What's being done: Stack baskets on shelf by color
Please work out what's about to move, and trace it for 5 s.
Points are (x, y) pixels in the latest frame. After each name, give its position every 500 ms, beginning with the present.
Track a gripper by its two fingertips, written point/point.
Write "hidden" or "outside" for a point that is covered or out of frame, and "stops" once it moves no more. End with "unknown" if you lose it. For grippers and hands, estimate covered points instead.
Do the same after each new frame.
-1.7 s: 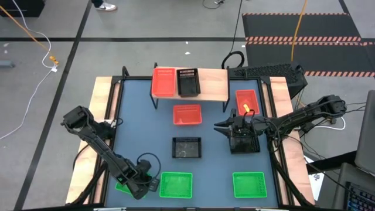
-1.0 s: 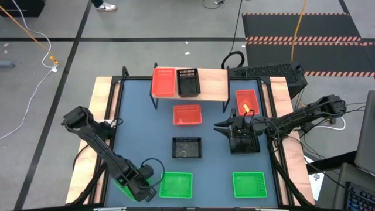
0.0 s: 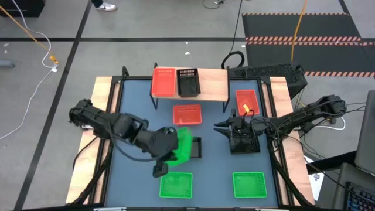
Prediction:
green plastic basket: (178, 147) (198, 110) (218, 74) (220, 80) (219, 81) (217, 83) (216, 84) (215, 84) (212, 83) (215, 83) (216, 83)
robot's left gripper: (179, 159)/(179, 159) (206, 111)/(206, 112) (220, 89)/(220, 89) (221, 94)/(222, 95) (221, 95)/(221, 95) (218, 97)/(218, 97) (217, 97)/(217, 98) (215, 98)/(215, 99) (215, 97)/(215, 98) (214, 93)/(214, 97) (214, 93)/(214, 96)

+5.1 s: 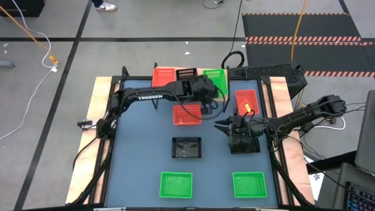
robot's left gripper: (213, 92)/(213, 95) (213, 91)/(213, 94) (212, 91)/(213, 95) (212, 91)/(213, 95) (212, 92)/(213, 95) (215, 104)/(215, 108) (199, 113)/(199, 116) (186, 122)/(186, 125) (182, 127)/(183, 131) stops

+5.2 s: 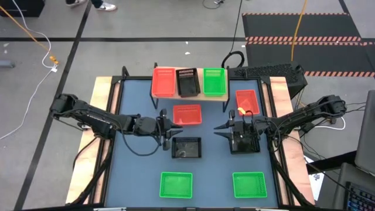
robot's left gripper: (183, 127)/(183, 131) (184, 118)/(185, 121) (183, 119)/(184, 122) (187, 120)/(188, 123) (187, 115)/(188, 118) (182, 122)/(183, 125) (173, 126)/(172, 129) (173, 118)/(171, 120) (175, 116)/(172, 118) (177, 117)/(173, 119) (176, 123)/(176, 124)
robot's right gripper: (214, 133)/(214, 129) (212, 120)/(213, 116) (219, 123)/(222, 118) (227, 127)/(230, 123) (236, 125)/(240, 121) (227, 127)/(231, 122) (222, 134)/(225, 129) (223, 138)/(226, 133) stops

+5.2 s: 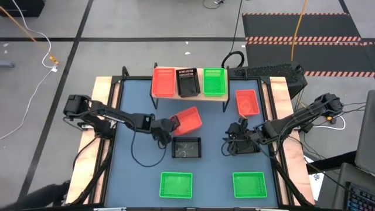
red plastic basket: (186, 121) (183, 120) (172, 100) (162, 78) (162, 70) (163, 74) (164, 79) stops
robot's left gripper: (176, 129)/(176, 129) (172, 133)/(171, 133) (169, 116)/(169, 117) (161, 88)/(161, 89) (162, 82)/(162, 83) (164, 84)/(164, 85) (164, 84)/(164, 85) (164, 83)/(164, 85) (165, 86)/(165, 87) (167, 110)/(167, 112) (174, 138)/(173, 140)
robot's right gripper: (222, 138)/(224, 133) (221, 139)/(223, 134) (221, 139)/(223, 134) (221, 139)/(223, 134) (221, 139)/(223, 134) (221, 139)/(223, 134) (221, 139)/(223, 134) (221, 139)/(223, 134) (221, 139)/(223, 134) (218, 143)/(219, 138) (217, 158)/(218, 152)

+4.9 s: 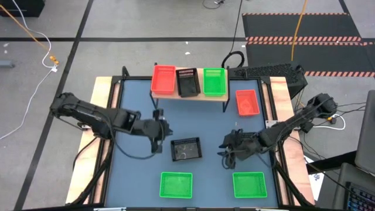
black plastic basket: (186, 149) (186, 149) (186, 149) (186, 149) (185, 149) (184, 143) (187, 114) (191, 79) (191, 72) (188, 75) (187, 79)
robot's left gripper: (174, 132)/(174, 134) (171, 148)/(171, 150) (170, 150)/(169, 151) (175, 146)/(173, 149) (175, 150)/(170, 154) (173, 151)/(173, 152) (185, 129)/(185, 129) (194, 91)/(194, 91) (194, 87)/(194, 87) (189, 89)/(189, 90) (188, 86)/(189, 92)
robot's right gripper: (217, 154)/(218, 149) (213, 164)/(213, 158) (211, 161)/(211, 154) (210, 158)/(210, 152) (210, 157)/(210, 151) (210, 157)/(210, 151) (209, 156)/(210, 150) (209, 156)/(210, 150) (212, 156)/(212, 149) stops

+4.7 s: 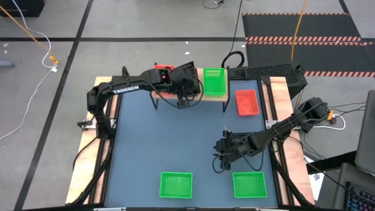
green plastic basket: (176, 185) (176, 185) (176, 185) (176, 185) (176, 185) (176, 185) (180, 182) (193, 155) (207, 103) (213, 72) (215, 72)
robot's left gripper: (188, 89)/(189, 91) (188, 85)/(189, 92) (183, 105)/(185, 113) (170, 157)/(167, 162) (166, 178)/(161, 181) (165, 180)/(161, 182) (165, 181)/(164, 182) (184, 170)/(184, 170) (201, 113)/(201, 113) (215, 80)/(215, 80) (214, 84)/(214, 84)
robot's right gripper: (212, 155)/(213, 149) (212, 155)/(213, 148) (220, 146)/(221, 139) (222, 143)/(223, 137) (218, 146)/(218, 140) (218, 148)/(217, 141) (217, 149)/(217, 142) (216, 144)/(217, 138) (215, 142)/(216, 136) (218, 141)/(218, 135) (218, 140)/(219, 135)

